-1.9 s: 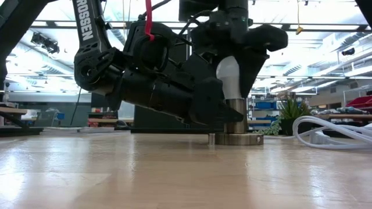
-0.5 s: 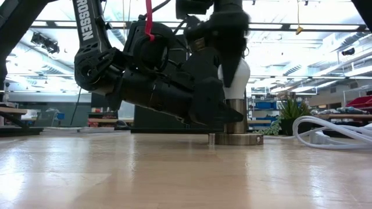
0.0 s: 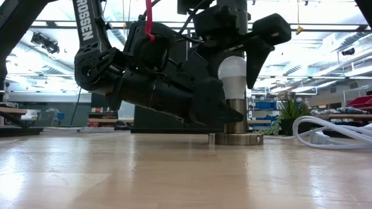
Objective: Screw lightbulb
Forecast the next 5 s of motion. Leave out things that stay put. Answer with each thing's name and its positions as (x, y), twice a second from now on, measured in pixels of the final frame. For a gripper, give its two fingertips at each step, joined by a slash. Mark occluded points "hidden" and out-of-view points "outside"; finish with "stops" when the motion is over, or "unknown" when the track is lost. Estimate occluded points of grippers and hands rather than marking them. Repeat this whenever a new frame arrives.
robot's right gripper: (250, 87)/(218, 92) (244, 90)/(214, 93) (251, 96)/(221, 100) (244, 98)/(218, 101) (234, 98)/(223, 102) (219, 99)/(234, 103) (222, 93)/(231, 101) (240, 87)/(219, 95) (249, 93)/(221, 97) (248, 94)/(223, 97) (236, 93)/(222, 97)

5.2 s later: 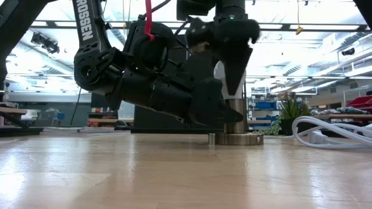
robot's right gripper: (231, 93)/(227, 97) (221, 92)/(238, 97) (239, 89)/(233, 98) (242, 94)/(223, 96) (234, 94)/(229, 96) (222, 93)/(238, 96) (237, 91)/(232, 97) (248, 92)/(222, 96) (244, 99)/(226, 102) (221, 100)/(235, 103) (222, 84)/(229, 92)

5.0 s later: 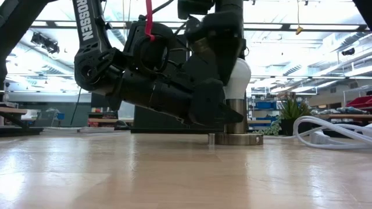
coiled white power cord: (332, 134) (332, 134) (332, 134) (337, 135) (342, 136) stops
robot's left gripper: (231, 123)/(241, 124) (231, 123)/(240, 124) (231, 123)/(240, 124) (231, 124)/(240, 125) (230, 127)/(239, 128) (230, 127)/(240, 128) (227, 126)/(239, 128) (224, 126)/(236, 128) (219, 123)/(231, 122) (228, 104)/(240, 101) (227, 106)/(238, 105)
robot's right gripper: (223, 84)/(228, 92) (239, 92)/(218, 93) (249, 100)/(223, 99) (243, 99)/(229, 100) (227, 98)/(239, 100) (219, 72)/(230, 79) (236, 28)/(245, 36) (271, 61)/(282, 55) (301, 103)/(311, 97) (272, 103)/(280, 102) (251, 91)/(256, 98)

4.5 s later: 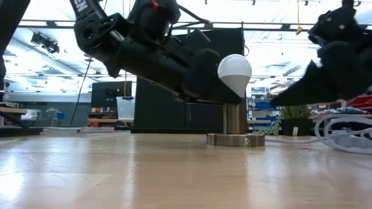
robot's left gripper: (228, 104)/(240, 101) (227, 106)/(238, 105) (229, 101)/(240, 101) (223, 107)/(233, 109) (217, 107)/(228, 108) (228, 118)/(238, 119) (234, 115)/(245, 114) (235, 117)/(246, 117) (235, 118)/(245, 119) (235, 121)/(244, 121) (235, 122)/(245, 122)
robot's right gripper: (272, 103)/(280, 102) (251, 91)/(256, 98) (243, 126)/(248, 125) (241, 116)/(245, 119) (255, 115)/(257, 118) (258, 115)/(260, 118) (255, 121)/(257, 121) (254, 112)/(257, 108) (242, 104)/(247, 106) (250, 67)/(255, 79) (231, 77)/(242, 85)

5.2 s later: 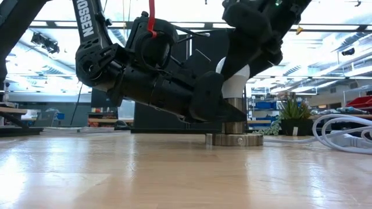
white light bulb: (233, 76) (233, 76) (232, 75) (231, 75) (234, 73) (246, 69) (238, 72) (234, 75) stops
robot's right gripper: (222, 79)/(235, 84) (217, 86)/(233, 90) (214, 79)/(229, 85) (213, 84)/(222, 89) (216, 88)/(220, 89) (240, 92)/(234, 89) (260, 75)/(255, 81) (242, 64)/(255, 73) (222, 76)/(243, 83) (221, 78)/(242, 84) (219, 77)/(244, 86)

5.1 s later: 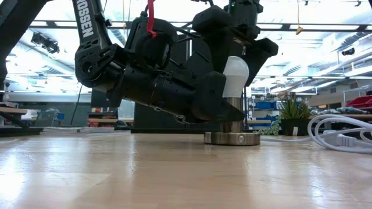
robot's right gripper: (219, 77)/(246, 86) (215, 85)/(241, 93) (216, 87)/(235, 96) (219, 89)/(234, 95) (228, 88)/(231, 94) (242, 95)/(217, 92) (239, 86)/(217, 86) (226, 82)/(241, 90) (214, 83)/(241, 89) (215, 90)/(237, 94) (224, 92)/(235, 94)

